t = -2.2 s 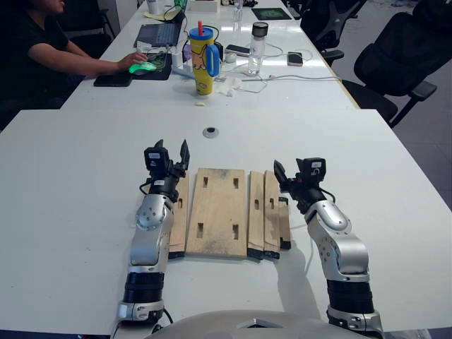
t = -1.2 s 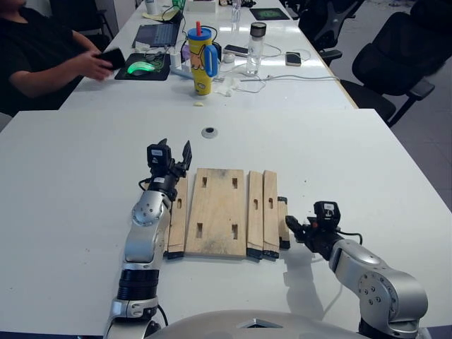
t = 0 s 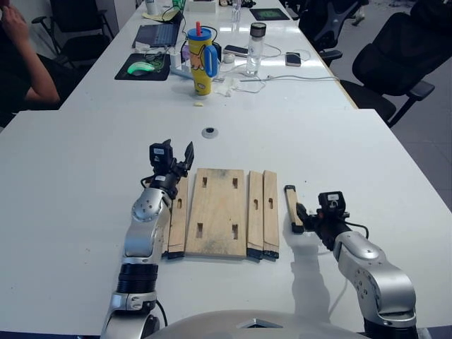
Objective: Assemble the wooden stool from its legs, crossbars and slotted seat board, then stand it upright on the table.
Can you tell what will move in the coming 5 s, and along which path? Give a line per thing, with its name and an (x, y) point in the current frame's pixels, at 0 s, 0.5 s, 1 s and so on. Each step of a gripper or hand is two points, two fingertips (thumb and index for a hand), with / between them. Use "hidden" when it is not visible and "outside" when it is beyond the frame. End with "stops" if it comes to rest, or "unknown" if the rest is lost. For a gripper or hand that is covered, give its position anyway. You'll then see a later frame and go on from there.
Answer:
short wooden crossbar with black ends: (294, 209) (295, 208) (295, 189) (276, 129) (259, 138) (254, 140) (249, 141) (196, 164) (165, 183) (162, 190) (164, 190)
left gripper: (170, 139)/(192, 141) (172, 139)/(194, 141) (182, 131)/(200, 132) (230, 103)/(234, 99) (243, 107)/(247, 103) (243, 106)/(248, 108) (235, 107)/(241, 112) (175, 136)/(183, 141) (142, 159)/(150, 162) (139, 167)/(148, 170) (147, 166)/(155, 170)
right gripper: (297, 203)/(318, 208) (290, 206)/(309, 209) (291, 195)/(305, 192) (271, 140)/(286, 135) (254, 148)/(268, 141) (248, 148)/(262, 140) (245, 151)/(258, 142) (276, 162)/(290, 157) (289, 167)/(304, 163) (285, 165)/(300, 160) (281, 165)/(296, 160)
hand on the right: outside (9, 18)/(14, 12) (46, 47)/(55, 46) (74, 73)/(83, 78) (68, 74)/(76, 81) (55, 75)/(65, 83) (35, 75)/(44, 84) (32, 77)/(40, 85) stops

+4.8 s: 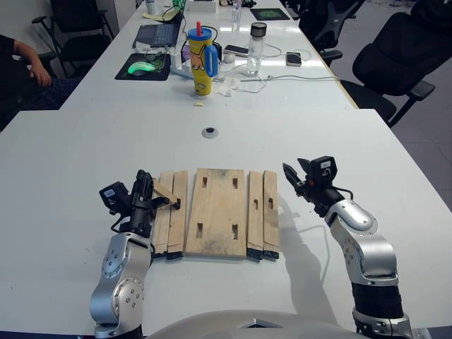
short wooden crossbar with black ends: (162, 192) (167, 188) (168, 194) (171, 191) (172, 190) (173, 189) (174, 189) (194, 199) (206, 206) (205, 207) (201, 208)
long slotted wooden leg: (162, 214) (160, 213) (157, 213) (157, 213) (157, 213) (157, 213) (157, 213) (156, 213) stops
left gripper: (141, 169)/(149, 173) (156, 161)/(163, 165) (160, 176)/(167, 180) (165, 170)/(171, 175) (165, 164)/(174, 167) (160, 156)/(175, 157) (156, 148)/(177, 148) (160, 161)/(178, 162) (158, 190)/(175, 194) (158, 212)/(173, 218) (155, 221)/(170, 226)
right gripper: (283, 163)/(297, 158) (278, 169)/(293, 163) (278, 170)/(292, 165) (277, 166)/(291, 160) (274, 164)/(289, 158) (270, 162)/(285, 157) (266, 161)/(281, 157) (269, 164)/(284, 160) (278, 168)/(293, 166) stops

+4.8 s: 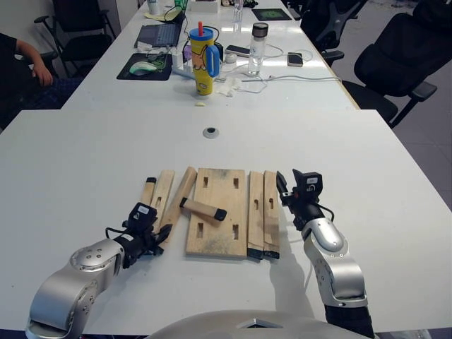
short wooden crossbar with black ends: (203, 209) (196, 206) (207, 181) (204, 176) (209, 195) (215, 214) (215, 214) (215, 214) (190, 211) (159, 206) (153, 211)
long slotted wooden leg: (175, 208) (169, 205) (189, 196) (196, 201) (191, 212) (186, 221) (186, 221) (186, 221) (183, 221) stops
long slotted wooden leg: (155, 212) (151, 210) (149, 209) (149, 209) (149, 209) (149, 209) (145, 203) stops
slotted wooden seat board: (218, 213) (218, 213) (223, 213) stops
long slotted wooden leg: (256, 215) (256, 215) (259, 215) (264, 215) stops
long slotted wooden leg: (271, 215) (271, 215) (275, 214) (280, 214) stops
left gripper: (157, 218)/(172, 225) (151, 224)/(167, 227) (184, 219)/(193, 216) (196, 222)/(203, 218) (186, 230)/(186, 237) (169, 237)/(162, 256) (183, 200)/(197, 208) (191, 221)/(200, 220) (187, 235)/(193, 232) (181, 243)/(187, 239) (183, 232)/(189, 229)
right gripper: (277, 171)/(292, 169) (277, 172)/(293, 170) (277, 171)/(293, 169) (276, 172)/(291, 169) (274, 176)/(289, 172) (273, 180)/(288, 177) (279, 178)/(294, 176) (280, 177)/(296, 176) stops
hand on the right: (33, 77)/(42, 85) (33, 78)/(42, 87) (33, 77)/(41, 86) (31, 78)/(40, 87) (31, 78)/(40, 88) (32, 78)/(41, 88) (31, 78)/(40, 88) (31, 77)/(40, 87) (31, 77)/(40, 86) (31, 76)/(39, 85) (18, 75)/(24, 80)

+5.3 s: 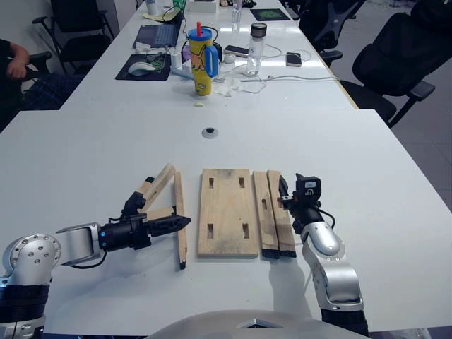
short wooden crossbar with black ends: (153, 215) (155, 217) (158, 221) (158, 221) (158, 221) (165, 214) (178, 201) (184, 198) (183, 198) (180, 200) (180, 201)
long slotted wooden leg: (180, 220) (182, 220) (189, 218) (189, 218) (189, 218) (194, 212) (206, 202) (212, 198) (211, 197) (208, 196) (207, 194)
slotted wooden seat board: (227, 213) (227, 213) (229, 213) (229, 213) (229, 213) (231, 211) (239, 207) (245, 205) (246, 204) (249, 203) (252, 202)
long slotted wooden leg: (266, 215) (266, 215) (267, 215) (267, 215) (267, 215) (269, 214) (275, 213) (282, 210) (283, 210) (286, 210) (290, 209)
long slotted wooden leg: (281, 214) (281, 214) (282, 214) (282, 214) (282, 214) (284, 214) (290, 212) (297, 210) (298, 209) (301, 208) (304, 207)
left gripper: (185, 222)/(191, 220) (189, 224)/(196, 223) (192, 184)/(201, 184) (179, 148)/(197, 154) (164, 124)/(188, 131) (154, 123)/(179, 124) (155, 125)/(179, 126) (154, 125)/(179, 124) (155, 125)/(179, 124) (155, 124)/(179, 122) (154, 118)/(177, 116)
right gripper: (280, 175)/(296, 174) (280, 177)/(295, 174) (256, 186)/(271, 178) (222, 206)/(235, 198) (196, 218)/(208, 211) (187, 222)/(201, 214) (195, 217)/(210, 213) (209, 205)/(223, 204) (209, 204)/(222, 203) (212, 206)/(223, 203) (215, 206)/(224, 202)
hand on the right: (8, 73)/(13, 77) (18, 76)/(25, 83) (16, 71)/(22, 78) (17, 71)/(21, 78) (15, 72)/(19, 79) (14, 73)/(18, 80) (15, 73)/(18, 80) (14, 73)/(17, 79) (16, 73)/(20, 79) (20, 71)/(26, 77) (24, 69)/(31, 76)

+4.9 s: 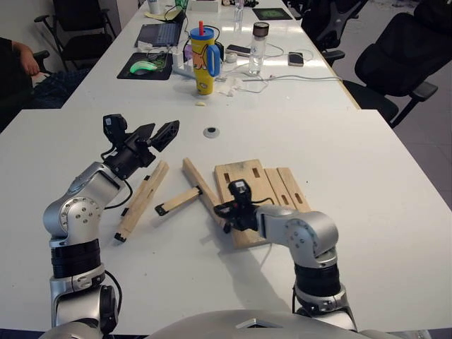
short wooden crossbar with black ends: (179, 201) (184, 198) (190, 194) (191, 194) (190, 194) (189, 193) (185, 190) (179, 185) (177, 184) (178, 179) (184, 161)
long slotted wooden leg: (206, 195) (211, 192) (216, 190) (217, 189) (217, 189) (215, 189) (211, 188) (204, 188) (201, 188) (200, 187) (195, 185)
slotted wooden seat board: (251, 202) (255, 200) (259, 198) (260, 198) (258, 198) (258, 198) (258, 198) (258, 198) (258, 198) (259, 198) (262, 203)
long slotted wooden leg: (289, 209) (294, 207) (299, 206) stops
long slotted wooden leg: (303, 208) (308, 206) (313, 204) (314, 203) (314, 203) hidden hidden hidden hidden hidden hidden
left gripper: (155, 123)/(179, 121) (149, 101)/(169, 98) (143, 79)/(159, 76) (201, 150)/(219, 147) (212, 210)/(227, 205) (213, 208)/(228, 204) (208, 214)/(223, 210) (195, 211)/(209, 207) (190, 216)/(203, 211) (186, 216)/(197, 215) (169, 197)/(177, 205)
right gripper: (214, 208)/(224, 203) (217, 200)/(226, 198) (220, 192)/(228, 193) (255, 120)/(264, 124) (268, 135)/(287, 138) (255, 142)/(273, 145) (248, 143)/(266, 145) (254, 144)/(272, 147) (256, 145)/(275, 148) stops

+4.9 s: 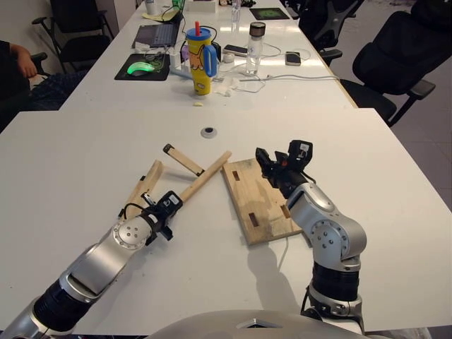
short wooden crossbar with black ends: (184, 160) (184, 162) (187, 170) (192, 174) (190, 175) (187, 175) (182, 177) (173, 179) stops
long slotted wooden leg: (197, 184) (189, 189) (191, 193) (194, 195) (191, 195) (187, 196) (183, 198) (178, 201) stops
slotted wooden seat board: (260, 200) (270, 214) (272, 217) (275, 219) (262, 216) (251, 206) (249, 203) stops
left gripper: (173, 197)/(182, 203) (154, 199)/(160, 209) (154, 214)/(164, 230) (145, 213)/(160, 233) (152, 184)/(164, 203) (169, 182)/(178, 203) (177, 190)/(185, 211) (177, 189)/(187, 210) (182, 136)/(193, 146) (182, 101)/(194, 105) (175, 95)/(188, 98)
right gripper: (257, 148)/(275, 151) (254, 150)/(273, 153) (256, 190)/(275, 189) (259, 230)/(279, 225) (250, 234)/(268, 232) (238, 219)/(257, 221) (233, 208)/(249, 211) (228, 206)/(244, 208) (234, 196)/(250, 197) (237, 190)/(253, 190) (236, 189)/(252, 189)
hand on the right: (22, 71)/(29, 78) (23, 72)/(30, 78) (24, 73)/(31, 79) (31, 72)/(37, 78) (40, 76)/(50, 83) (40, 77)/(49, 82) outside outside outside (60, 72)/(71, 76) (59, 72)/(71, 76)

